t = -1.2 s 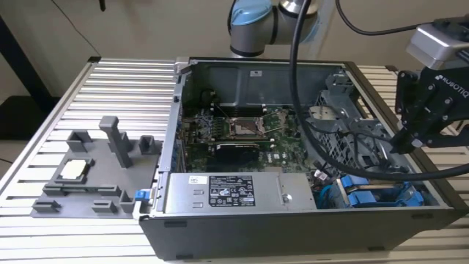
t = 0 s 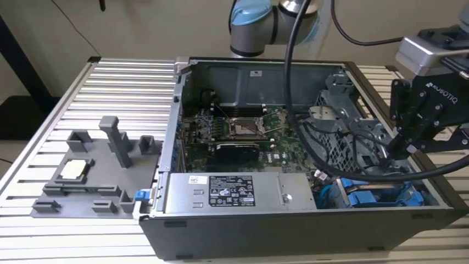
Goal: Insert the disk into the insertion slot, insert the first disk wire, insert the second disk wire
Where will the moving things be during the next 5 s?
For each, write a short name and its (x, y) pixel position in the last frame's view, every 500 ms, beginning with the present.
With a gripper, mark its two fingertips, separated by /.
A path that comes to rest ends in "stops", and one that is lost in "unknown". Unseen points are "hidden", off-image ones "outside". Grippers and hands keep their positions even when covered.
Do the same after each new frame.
black disk cable with connector: (368, 140) (368, 142) (368, 143) (368, 144) (368, 146) (369, 147) stops
gripper: (396, 149)/(400, 154) (396, 153)/(400, 157) (393, 156)/(397, 161) (393, 158)/(396, 162) (393, 160)/(397, 164) (394, 162)/(397, 167) (394, 163)/(397, 167) (393, 163)/(397, 167) stops

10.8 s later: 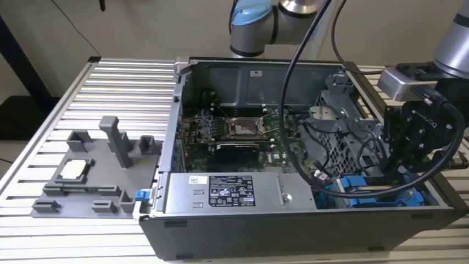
gripper: (391, 171)/(394, 175) (390, 171)/(393, 175) (388, 173)/(391, 177) (386, 173)/(390, 178) (385, 170)/(393, 181) (389, 163)/(398, 175) (396, 155)/(405, 166) (404, 145)/(414, 157) (407, 142)/(417, 153) (405, 140)/(415, 151) (399, 132)/(408, 143)

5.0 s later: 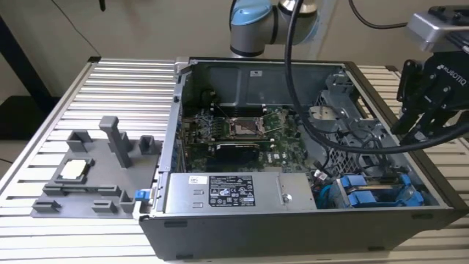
gripper: (399, 132)/(408, 143) (397, 128)/(405, 140) (397, 128)/(405, 140) (394, 129)/(402, 140) (388, 128)/(396, 140) (383, 128)/(391, 140) (378, 128)/(386, 140) (373, 128)/(380, 139) (365, 124)/(371, 135) (360, 124)/(367, 135) (354, 125)/(361, 136)

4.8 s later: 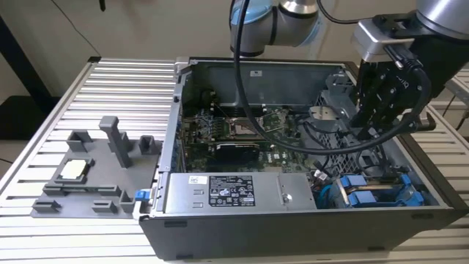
gripper: (358, 125)/(365, 136) (349, 125)/(355, 137) (342, 126)/(348, 137) (341, 127)/(347, 138) (341, 127)/(347, 138) (341, 127)/(347, 138) (341, 127)/(347, 138) (341, 128)/(346, 138) (342, 129)/(346, 136) stops

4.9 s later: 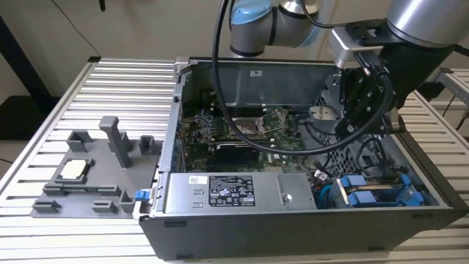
gripper: (343, 132)/(344, 134) (343, 132)/(344, 134) (343, 131)/(344, 134) (343, 131)/(344, 134) (341, 126)/(348, 138) (341, 125)/(348, 137) (336, 123)/(343, 135) stops

